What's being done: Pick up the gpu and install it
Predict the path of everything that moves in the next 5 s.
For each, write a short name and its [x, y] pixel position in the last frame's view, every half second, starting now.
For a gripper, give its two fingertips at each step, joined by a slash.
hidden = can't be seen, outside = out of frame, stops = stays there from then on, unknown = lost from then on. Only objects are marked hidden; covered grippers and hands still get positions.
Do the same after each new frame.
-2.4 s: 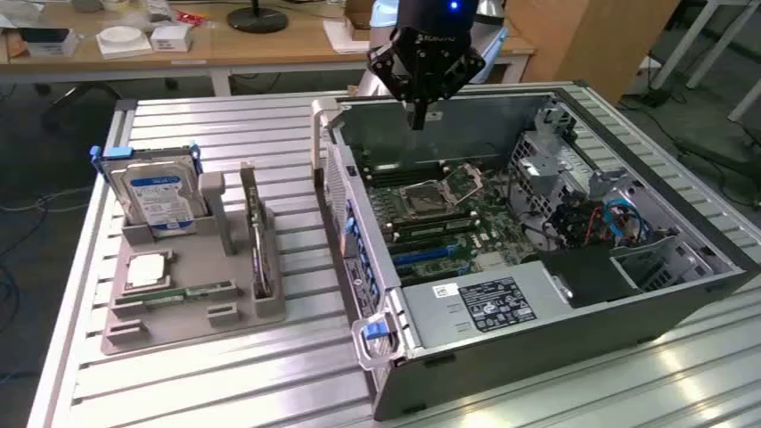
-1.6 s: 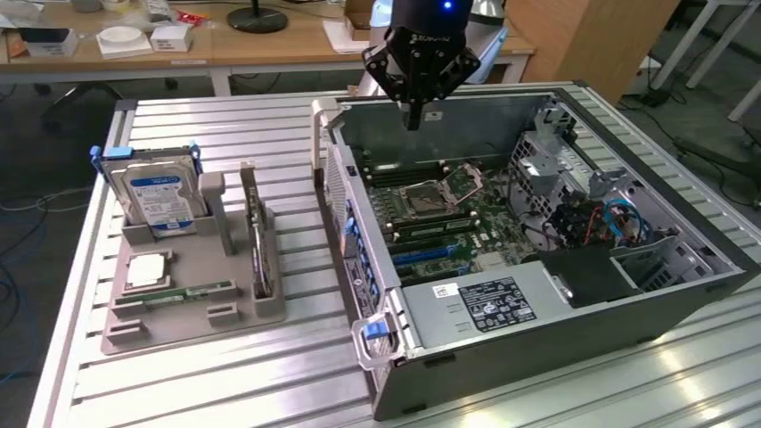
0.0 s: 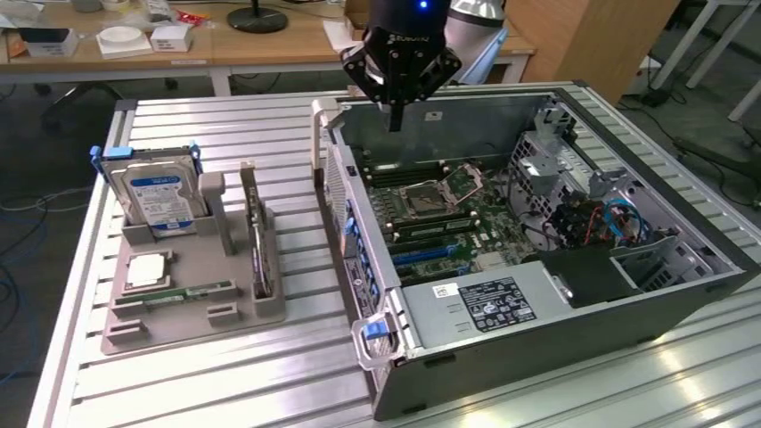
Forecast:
gripper: [391, 129]/[391, 129] [385, 130]/[384, 130] [378, 131]/[378, 131] [373, 131]/[373, 131] [367, 132]/[367, 132] [359, 132]/[359, 132] [341, 134]/[341, 134] [322, 136]/[322, 136] [302, 138]/[302, 138] [282, 139]/[281, 139] [261, 141]/[261, 141]

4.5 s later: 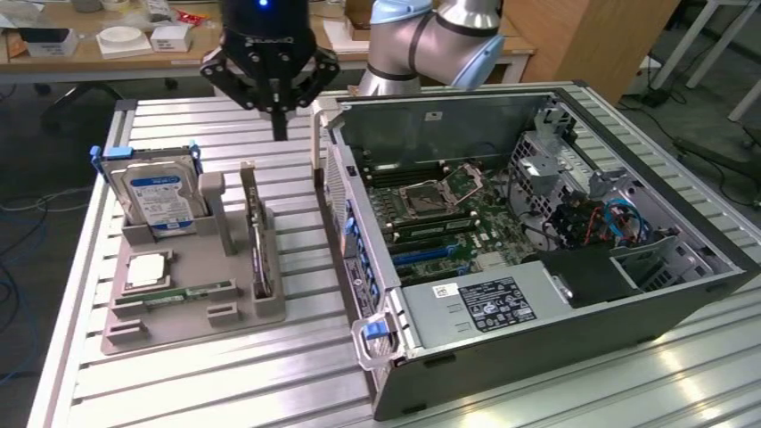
gripper: [282, 139]/[281, 139] [261, 141]/[261, 141] [240, 143]/[240, 143] [239, 143]/[238, 143] [242, 143]/[235, 144] [251, 142]/[226, 144] [258, 141]/[216, 144] [257, 142]/[216, 147] [258, 152]/[217, 158] [260, 164]/[218, 170] [261, 171]/[220, 177]

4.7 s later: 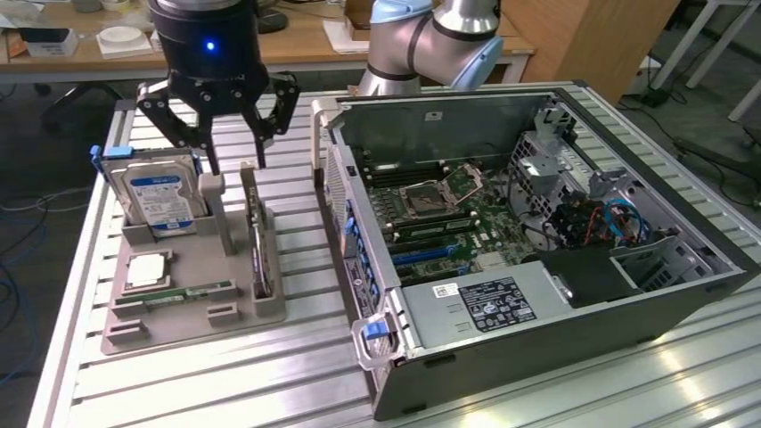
gripper: [260, 166]/[219, 173] [261, 173]/[221, 180] [262, 180]/[222, 186] [263, 186]/[224, 192] [264, 194]/[225, 201] [265, 201]/[227, 209] [266, 205]/[228, 212] [266, 208]/[229, 215] [267, 213]/[230, 220] [268, 218]/[232, 225] [268, 222]/[233, 230]

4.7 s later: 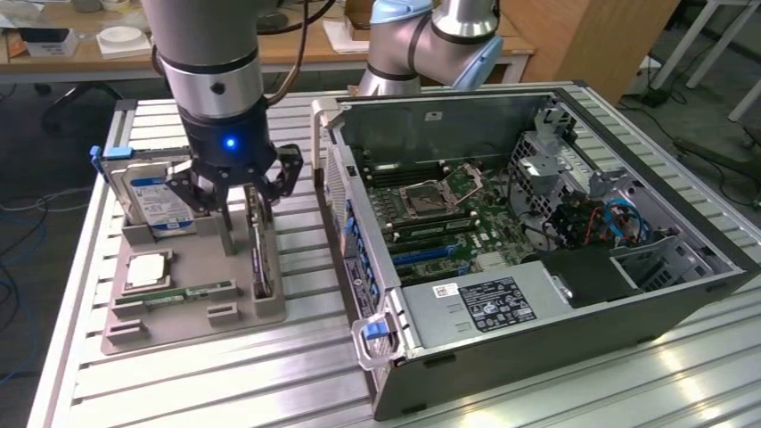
gripper: [268, 219]/[232, 227] [269, 224]/[234, 232] [269, 229]/[235, 236] [270, 233]/[236, 241] [271, 237]/[237, 245] [272, 242]/[238, 249] [272, 246]/[239, 253] stops

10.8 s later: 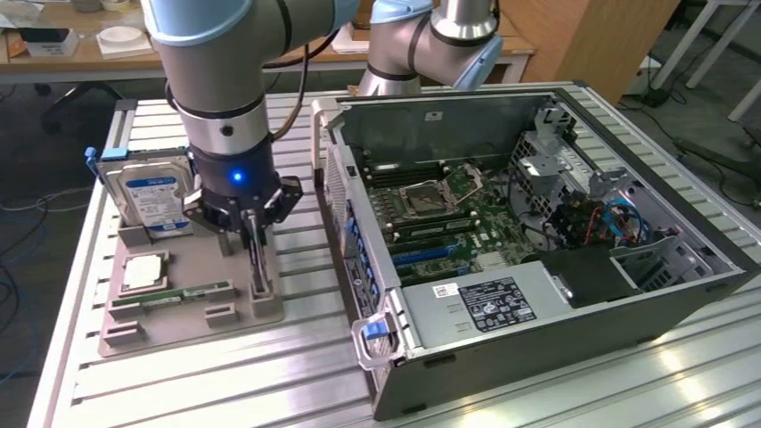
graphics card: [252, 226] [252, 224] [251, 222] [251, 220] [250, 218] [250, 215] [249, 212] [249, 210] [249, 207] [247, 203] [247, 200]
gripper: [262, 242]/[249, 245] [262, 241]/[248, 243] [261, 240]/[248, 242] [261, 237]/[248, 240] [260, 235]/[247, 237] [260, 233]/[246, 235] [259, 230]/[246, 233] [259, 227]/[245, 230] [259, 225]/[245, 227] stops

